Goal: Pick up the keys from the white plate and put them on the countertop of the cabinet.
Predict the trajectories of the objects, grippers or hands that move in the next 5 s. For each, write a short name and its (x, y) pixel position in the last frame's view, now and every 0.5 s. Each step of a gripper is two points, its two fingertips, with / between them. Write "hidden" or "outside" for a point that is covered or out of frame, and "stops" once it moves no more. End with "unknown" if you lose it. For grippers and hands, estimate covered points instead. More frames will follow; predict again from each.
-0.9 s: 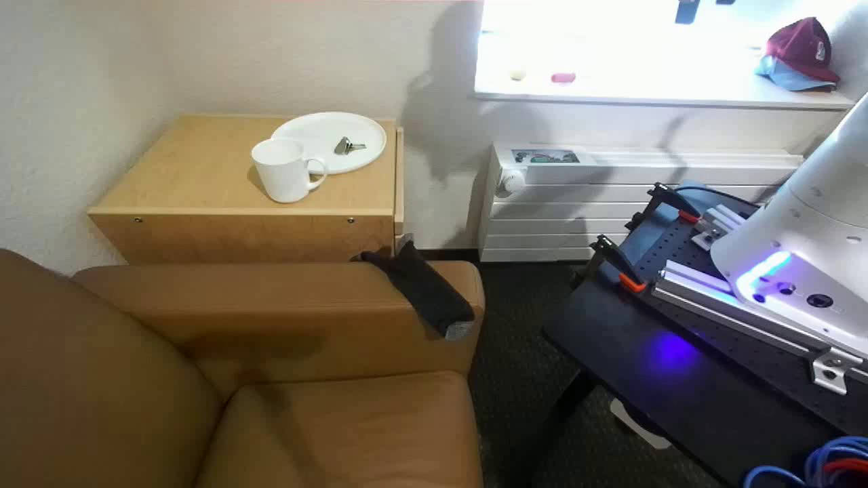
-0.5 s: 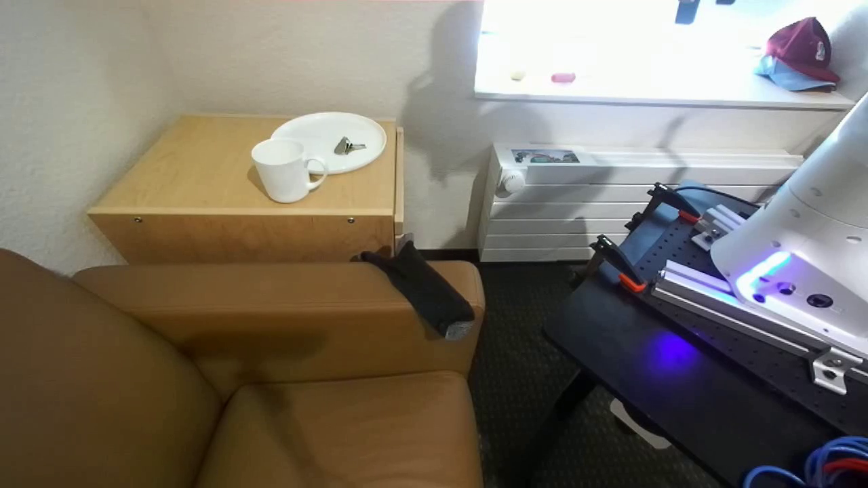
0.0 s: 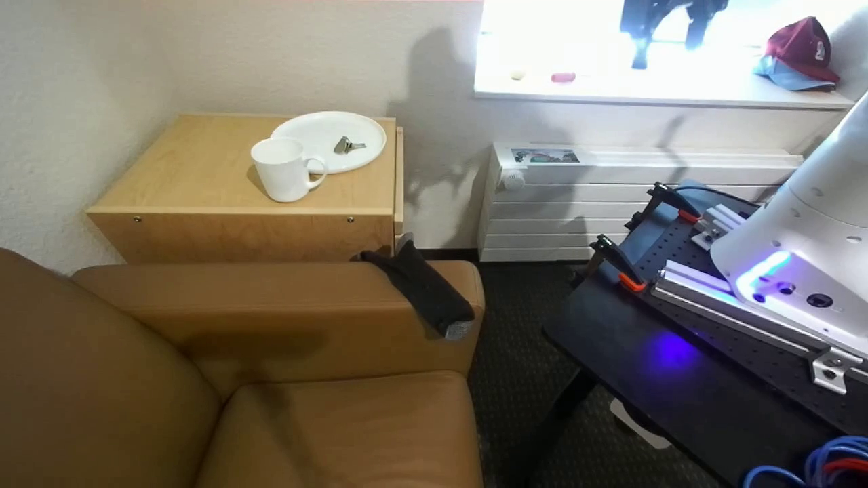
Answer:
gripper: (686, 50)/(641, 65) (541, 115)/(480, 107) (506, 118)/(444, 104) (438, 86)/(394, 61) (424, 75)/(386, 48) (405, 122)/(379, 97) (374, 123)/(353, 97) (369, 138)/(355, 112) (345, 141)/(340, 115) (346, 147)/(344, 122) (347, 148)/(349, 125)

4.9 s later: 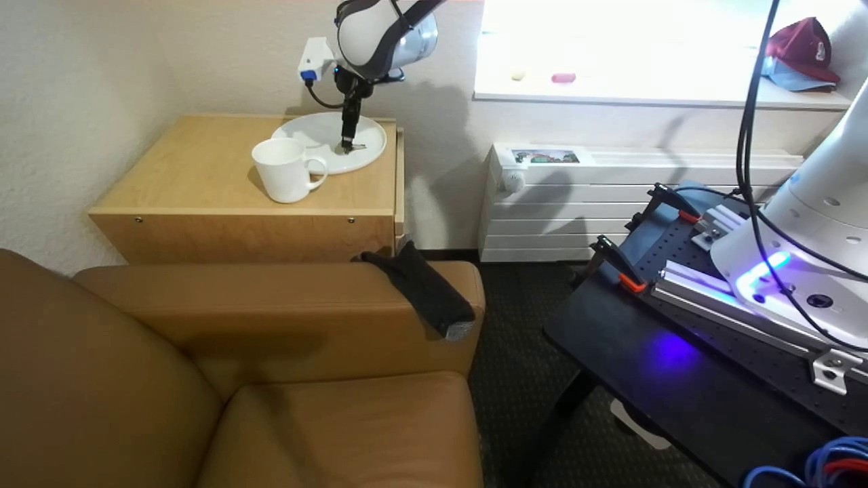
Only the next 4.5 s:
metal keys: (349, 146) (349, 146) (348, 145) (347, 144) (340, 114) (354, 96) (382, 122) (379, 155) (369, 180) (351, 186)
gripper: (347, 147)/(349, 124) (346, 162)/(347, 139) (338, 158)/(338, 146) (339, 152)/(339, 149) (325, 116)/(325, 113) (347, 92)/(346, 90) (380, 123)/(378, 121) (379, 159)/(377, 156) (363, 184)/(360, 180) (346, 189)/(343, 184)

